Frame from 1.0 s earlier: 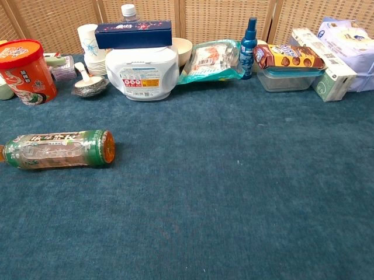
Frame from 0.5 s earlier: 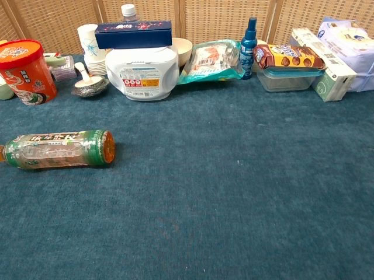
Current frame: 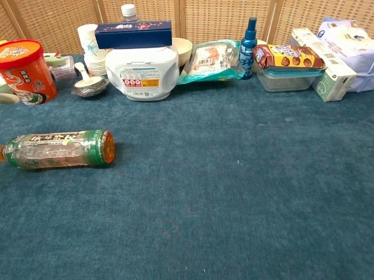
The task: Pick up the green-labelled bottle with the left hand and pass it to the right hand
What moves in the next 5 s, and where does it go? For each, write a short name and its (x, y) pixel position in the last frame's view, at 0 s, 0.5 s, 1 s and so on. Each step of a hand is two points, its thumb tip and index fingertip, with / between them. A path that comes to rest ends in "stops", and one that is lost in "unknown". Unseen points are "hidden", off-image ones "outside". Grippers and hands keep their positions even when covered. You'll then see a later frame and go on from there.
green-labelled tea bottle: (56, 150) (56, 150) (56, 152) (56, 138) (62, 113) (97, 96) (165, 108) (198, 108) (224, 112) (229, 115) (236, 115)
left robot hand: (0, 166)/(19, 100) (16, 171)/(46, 106) (28, 177)/(44, 139) (30, 164)/(42, 126) (33, 140)/(45, 99) (67, 121)/(82, 78) (132, 133)/(145, 89) (162, 134)/(174, 90) (187, 139)/(197, 93) (193, 142)/(201, 97) (201, 148)/(205, 102)
right robot hand: outside outside outside outside outside outside outside (362, 174)/(318, 88) (353, 176)/(311, 94) (344, 168)/(308, 87) (320, 161)/(293, 75)

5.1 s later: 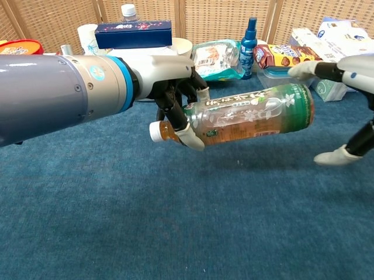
green-labelled tea bottle: (238, 116) (247, 117) (251, 118) (257, 118) (262, 118) (264, 118) (269, 117) (283, 109) (299, 77) (297, 42) (295, 24)
left robot hand: (203, 149)/(206, 103) (213, 150)/(213, 105) (217, 151)/(216, 106) (224, 150)/(223, 105) (231, 149)/(230, 102) (233, 148)/(234, 99) (219, 151)/(236, 86) (147, 97)/(176, 30) (76, 74)/(102, 0) outside outside
right robot hand: (314, 159)/(289, 73) (293, 158)/(271, 70) (290, 152)/(269, 65) (289, 148)/(271, 76) (291, 148)/(274, 93) (295, 144)/(279, 94) (297, 142)/(286, 93) (309, 137)/(301, 89) (312, 111)/(315, 64) (291, 80)/(314, 38) (275, 62)/(313, 28)

